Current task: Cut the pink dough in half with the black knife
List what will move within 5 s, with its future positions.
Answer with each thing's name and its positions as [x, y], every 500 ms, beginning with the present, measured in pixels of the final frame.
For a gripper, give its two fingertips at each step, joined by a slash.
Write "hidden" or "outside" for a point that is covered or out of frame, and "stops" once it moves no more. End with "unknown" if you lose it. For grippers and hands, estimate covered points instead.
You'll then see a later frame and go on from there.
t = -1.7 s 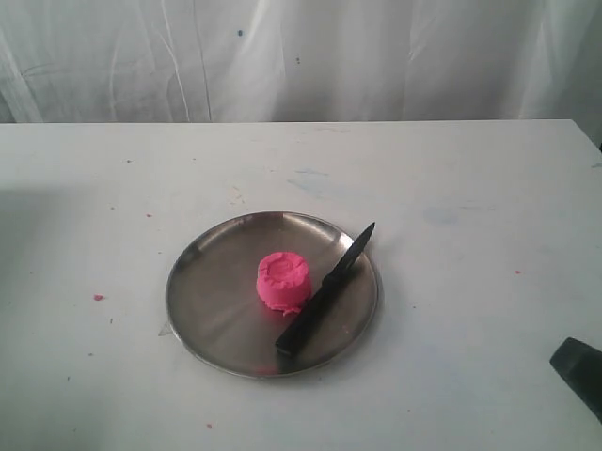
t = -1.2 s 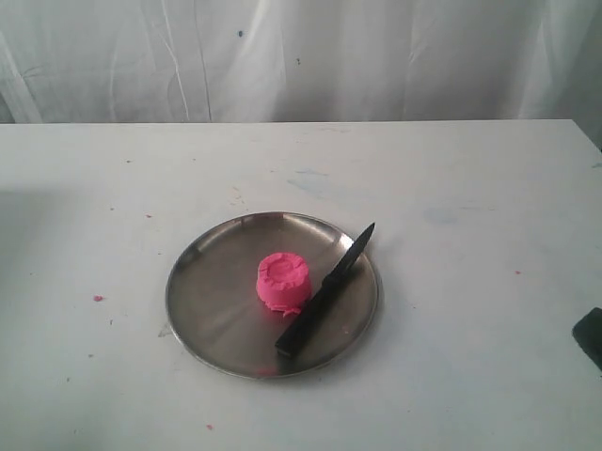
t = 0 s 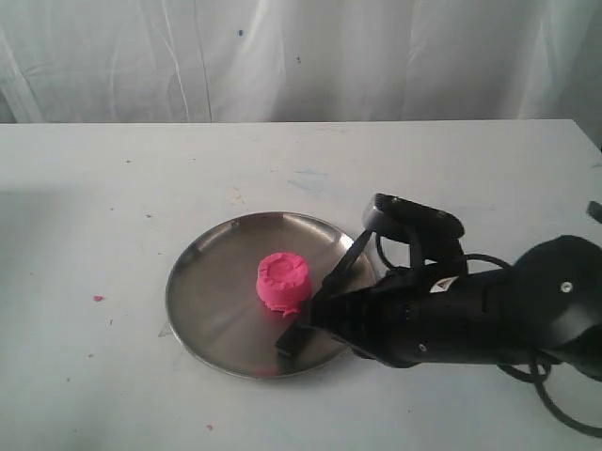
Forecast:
black knife: [324, 293] [324, 293] [320, 292] [310, 288] [307, 285] [293, 279] [303, 288] [309, 309] [309, 308] [305, 305] [309, 292]
pink dough: [283, 281] [283, 281] [283, 281] [278, 279] [277, 280] [260, 280] [260, 280] [260, 280] [259, 280] [256, 279] [253, 278]
robot's right gripper: [336, 329]/[337, 329] [282, 328]/[323, 341] [277, 331]/[312, 344] [288, 330]/[307, 339] [291, 324]/[307, 332] [288, 306]/[301, 309] [308, 318]/[320, 319] [328, 342]/[339, 338] [323, 355]/[343, 347] [322, 353]/[343, 345] [315, 344]/[331, 337]

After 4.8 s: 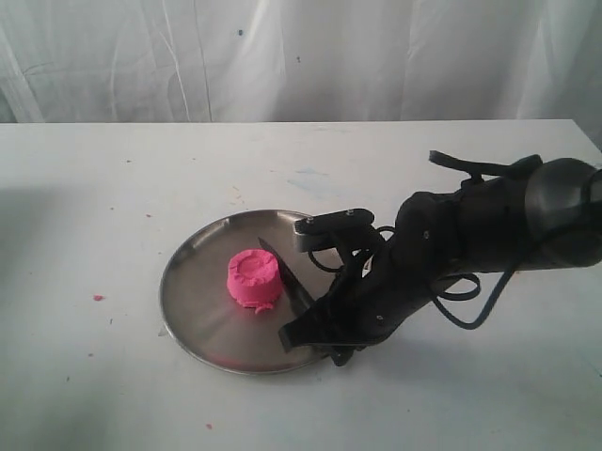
black knife: [303, 303] [317, 274] [332, 244] [334, 237] [326, 264] [323, 273] [311, 272] [298, 271] [292, 268] [289, 263] [288, 261]
robot's right gripper: [316, 345]/[336, 337] [313, 331]/[329, 325] [348, 287]/[363, 277] [367, 257]/[384, 246] [356, 301]/[374, 287] [366, 303]/[384, 289] [339, 285]/[357, 272] [316, 298]/[333, 287] [308, 283]/[325, 272] stops

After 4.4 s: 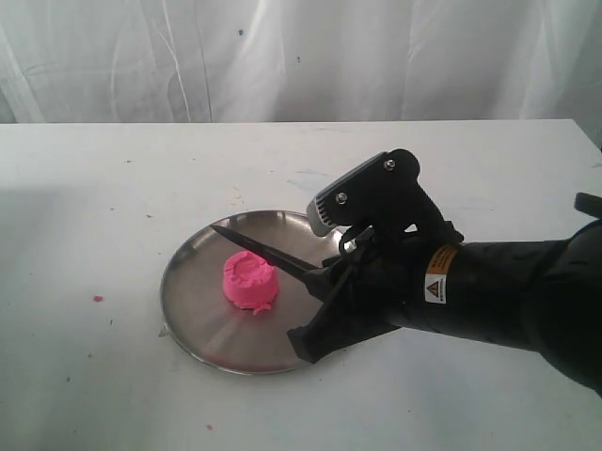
black knife: [290, 264] [288, 261] [287, 259] [286, 256] [285, 252] [287, 237] [289, 235] [290, 233] [293, 227] [326, 237] [314, 263]
robot's left gripper: outside outside outside [133, 222]/[136, 222] [219, 245]/[221, 246] [221, 235]/[223, 236] [239, 212]/[241, 213] [246, 204]/[249, 205] [241, 213]/[244, 214] [208, 224]/[211, 225] [190, 193]/[193, 194]
robot's right gripper: [308, 283]/[324, 272] [306, 280]/[323, 269] [306, 278]/[323, 267] [304, 273]/[321, 262] [303, 272]/[320, 261] [301, 236]/[319, 226] [310, 261]/[329, 252] [318, 279]/[336, 272] [313, 253]/[332, 248] [348, 267]/[366, 261] [323, 285]/[339, 275]

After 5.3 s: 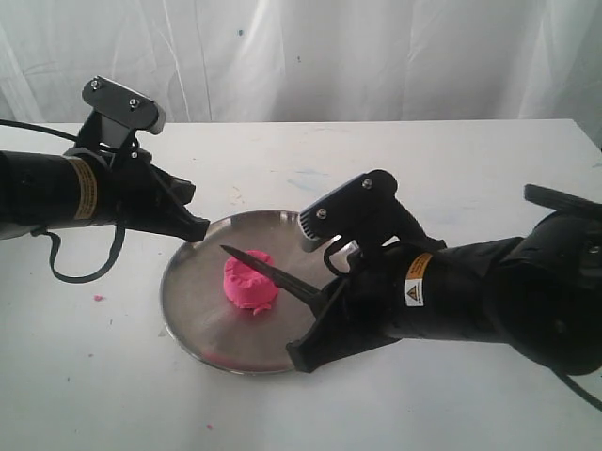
black knife: [293, 286] [289, 286] [285, 291] [285, 291] [286, 292] [286, 293] [286, 294] [286, 294] [286, 294] [283, 301] [283, 302]
robot's left gripper: [190, 193]/[193, 194] [192, 192]/[195, 193] [192, 191]/[196, 193] [196, 212]/[199, 214] [214, 221]/[216, 221] [217, 230]/[220, 231] [220, 202]/[223, 202] [225, 226]/[227, 225] [229, 241]/[232, 241] stops
robot's right gripper: [314, 310]/[330, 298] [308, 309]/[324, 298] [307, 320]/[323, 309] [307, 321]/[322, 310] [309, 324]/[324, 313] [309, 325]/[324, 314] [310, 326]/[325, 315] [310, 326]/[325, 315] [310, 326]/[325, 315] [313, 340]/[328, 329] [312, 342]/[327, 332]

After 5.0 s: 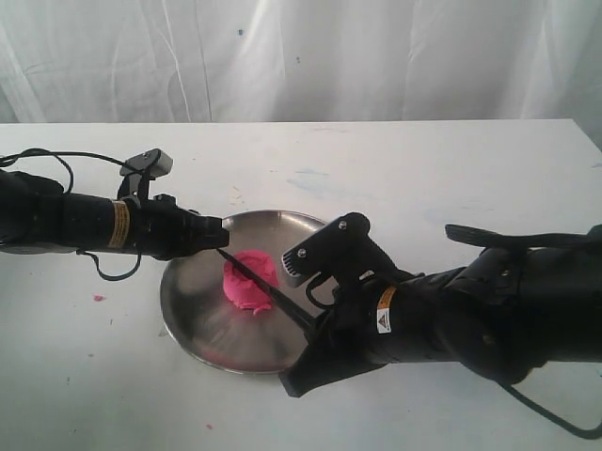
black knife: [283, 302] [280, 302] [278, 302] [278, 302] [278, 306] [277, 307] stops
robot's left gripper: [230, 242]/[232, 241] [227, 245]/[229, 244] [232, 249]/[234, 248] [232, 252]/[234, 251] [233, 253]/[235, 252] [232, 255]/[234, 254] [232, 260]/[234, 260] stops

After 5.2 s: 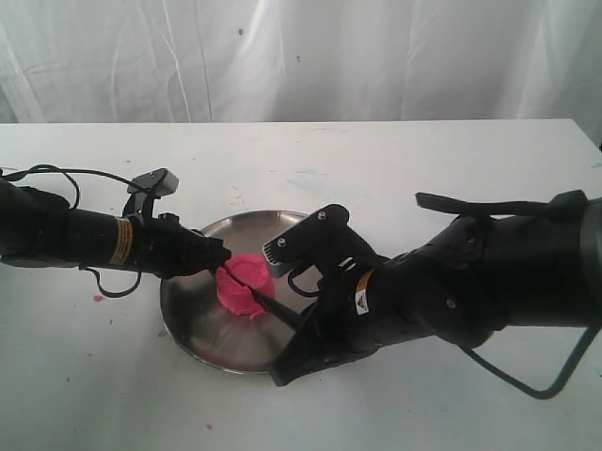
robot's left gripper: [232, 263]/[234, 262] [232, 263]/[234, 262] [230, 263]/[232, 263] [230, 263]/[232, 262] [230, 263]/[232, 263] [229, 263]/[231, 262] [229, 263]/[231, 262] [230, 262]/[232, 261] [219, 244]/[221, 243] [217, 229]/[220, 229] [234, 226]/[236, 226]
robot's right gripper: [305, 339]/[320, 328] [309, 355]/[323, 344] [305, 343]/[320, 332] [304, 339]/[319, 329] [308, 358]/[322, 348] [304, 348]/[319, 338] [306, 355]/[321, 344] stops

